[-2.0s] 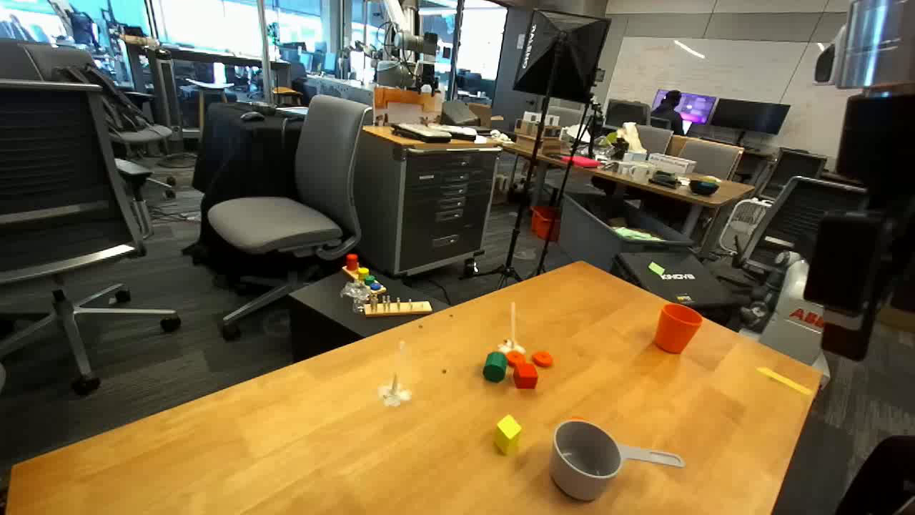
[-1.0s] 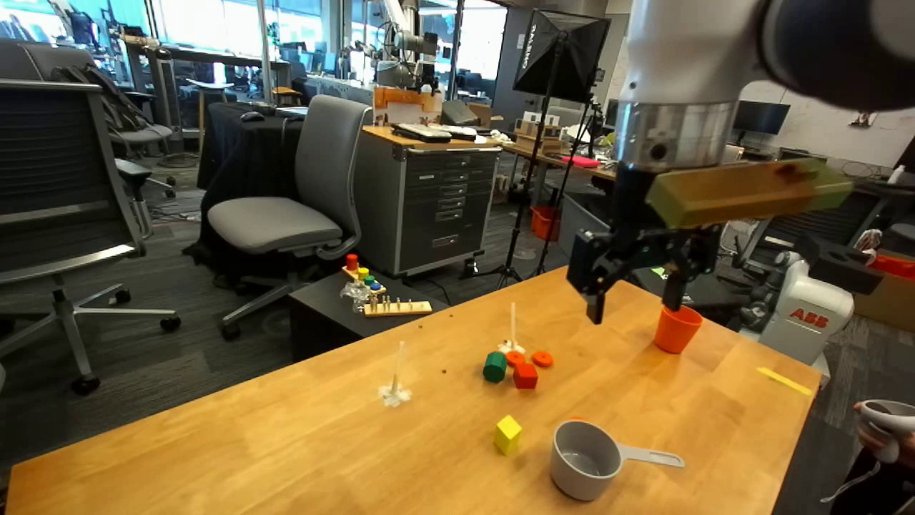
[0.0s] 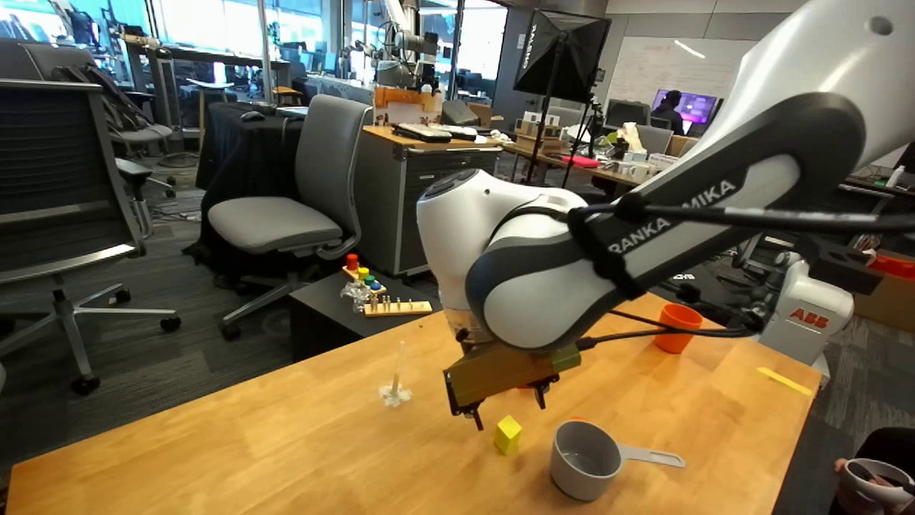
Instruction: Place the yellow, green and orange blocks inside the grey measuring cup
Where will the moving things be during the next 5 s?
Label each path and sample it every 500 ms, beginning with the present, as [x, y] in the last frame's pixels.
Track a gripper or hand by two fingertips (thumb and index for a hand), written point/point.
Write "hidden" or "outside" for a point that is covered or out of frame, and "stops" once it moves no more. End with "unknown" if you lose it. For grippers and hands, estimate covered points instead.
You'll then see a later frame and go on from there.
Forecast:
yellow block: [508, 435] [508, 435] [508, 435] [508, 435] [508, 435] [508, 435] [508, 435] [513, 434] [513, 425] [488, 348] [562, 387]
human hand: [842, 465]/[841, 494] [858, 453]/[861, 481] outside outside outside outside outside outside outside outside outside
gripper: [540, 402]/[483, 422] [517, 398]/[463, 419] [481, 417]/[419, 433] [470, 424]/[401, 436] [515, 431]/[451, 446] [549, 423]/[488, 438] [553, 416]/[495, 430] [542, 432]/[502, 441] [526, 425]/[506, 429] [498, 347]/[474, 348] [563, 387]/[532, 389]

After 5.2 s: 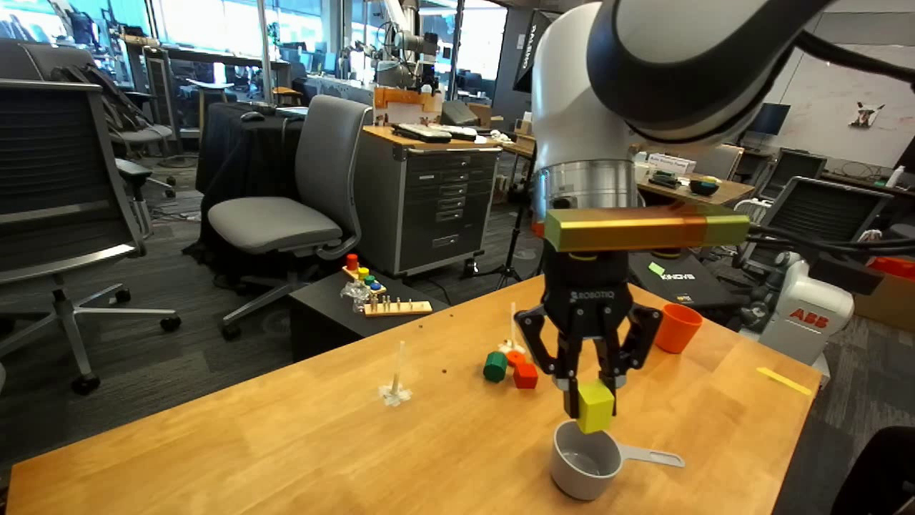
yellow block: [595, 406] [585, 427] [574, 448] [569, 459] stops
human hand: outside outside outside outside [856, 388]/[841, 404] [838, 406]/[821, 421] outside outside [911, 370]/[902, 388] outside outside
gripper: [605, 409]/[574, 412] [620, 409]/[592, 410] [622, 424]/[593, 425] [616, 378]/[555, 378] [580, 289]/[521, 288] [535, 309]/[480, 305] [535, 316]/[480, 312] [528, 342]/[474, 337] [524, 353]/[474, 345] [506, 366]/[460, 354] [492, 375]/[453, 364]

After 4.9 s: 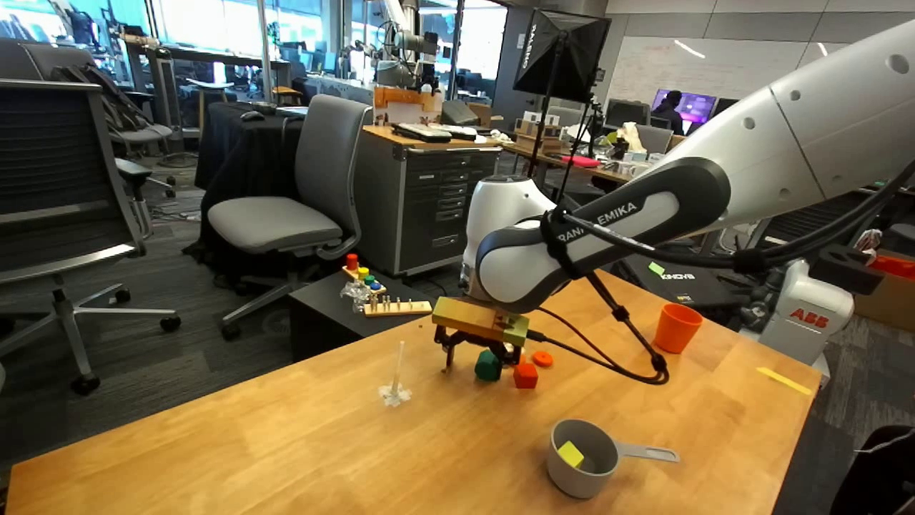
green block: [488, 366] [468, 371] [448, 376] [481, 441] [549, 451] [598, 430] [595, 449] [593, 456] stops
gripper: [498, 376]/[452, 363] [474, 371]/[453, 364] [459, 388]/[435, 382] [496, 461]/[465, 460] [570, 469]/[535, 471] [620, 432]/[586, 432] [637, 428]/[587, 427] [619, 377]/[554, 374] [561, 365]/[506, 360] [541, 373]/[490, 371] [551, 369]/[501, 369]

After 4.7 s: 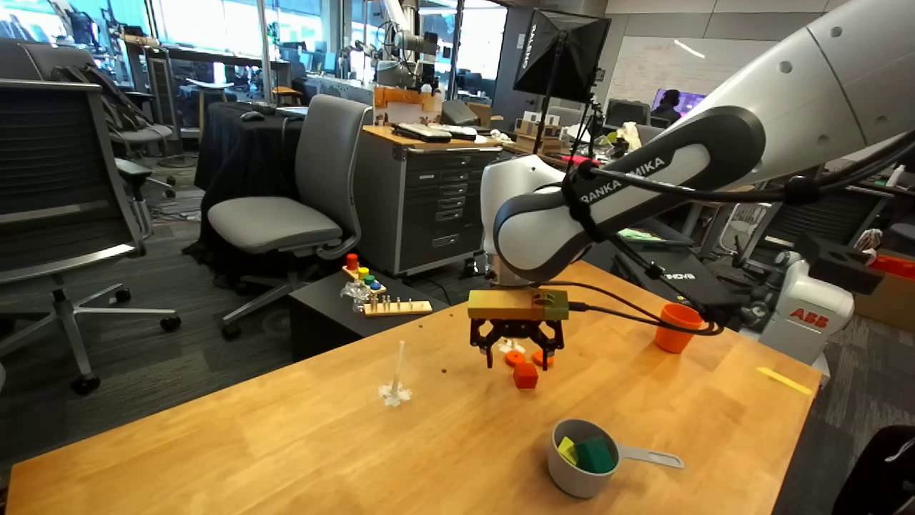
orange block: [525, 375] [525, 375] [528, 376] [503, 379] [493, 385] [520, 408] [554, 427] [572, 432] stops
gripper: [544, 367]/[494, 365] [555, 380]/[505, 380] [543, 387]/[515, 387] [523, 386]/[500, 386] [497, 401]/[469, 402] [536, 426]/[504, 429] [573, 448]/[542, 450] [589, 448]/[557, 450] [603, 453]/[570, 453] [616, 444]/[567, 443] [624, 423]/[554, 420]

